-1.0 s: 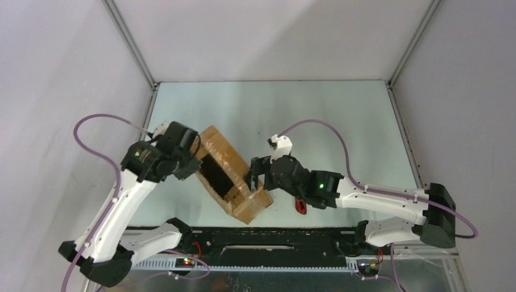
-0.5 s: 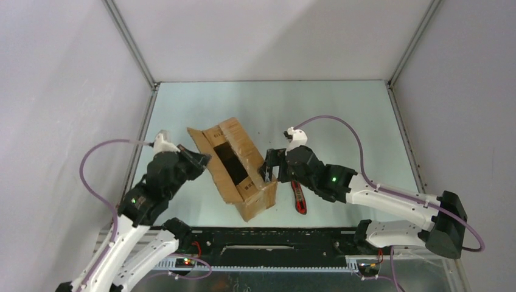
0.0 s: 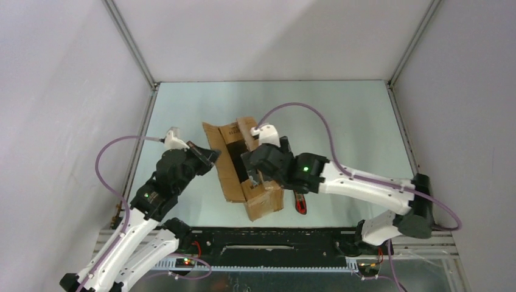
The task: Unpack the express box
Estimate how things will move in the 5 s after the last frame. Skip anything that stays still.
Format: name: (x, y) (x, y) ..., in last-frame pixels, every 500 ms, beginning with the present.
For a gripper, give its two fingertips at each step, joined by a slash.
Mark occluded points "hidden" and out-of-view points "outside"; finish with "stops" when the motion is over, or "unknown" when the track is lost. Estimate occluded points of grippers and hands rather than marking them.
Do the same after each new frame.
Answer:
brown cardboard box: (244, 169) (246, 166) (248, 156) (248, 141) (249, 133) (243, 136) (235, 142) (226, 136) (227, 125) (232, 112) (226, 125)
robot's left gripper: (220, 152)/(220, 152) (220, 152)/(220, 152) (222, 142)/(222, 142) (237, 115)/(237, 115) (249, 123)/(249, 123) (256, 133)/(256, 133) (248, 133)/(248, 133) (257, 139)/(257, 139) (270, 136)/(270, 136) (278, 126)/(278, 126) (266, 121)/(266, 121)
robot's right gripper: (253, 169)/(278, 158) (266, 166)/(278, 159) (278, 158)/(278, 158) (266, 168)/(275, 169) (277, 174)/(290, 174) (276, 147)/(285, 148) (255, 156)/(262, 161) (239, 150)/(244, 155) (230, 141)/(232, 147) (228, 131)/(229, 136) (233, 140)/(234, 146)

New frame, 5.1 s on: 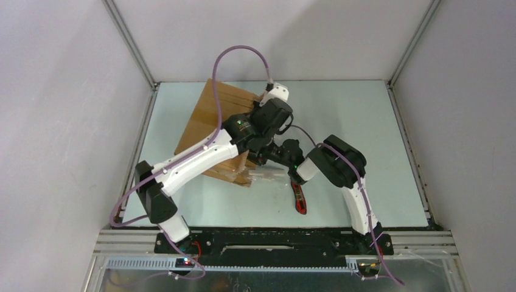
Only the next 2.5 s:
brown cardboard box: (223, 131) (229, 134) (234, 129) (235, 129) (230, 134) (228, 137)
robot's left gripper: (258, 118)/(258, 118) (240, 109)/(240, 109) (230, 92)/(230, 92) (210, 110)/(216, 106) (181, 122)/(203, 110) (171, 120)/(199, 112)
robot's right gripper: (239, 147)/(241, 152) (253, 150)/(257, 155) (270, 144)/(277, 147) (285, 158)/(300, 159) (287, 164)/(303, 164) (292, 145)/(308, 145)

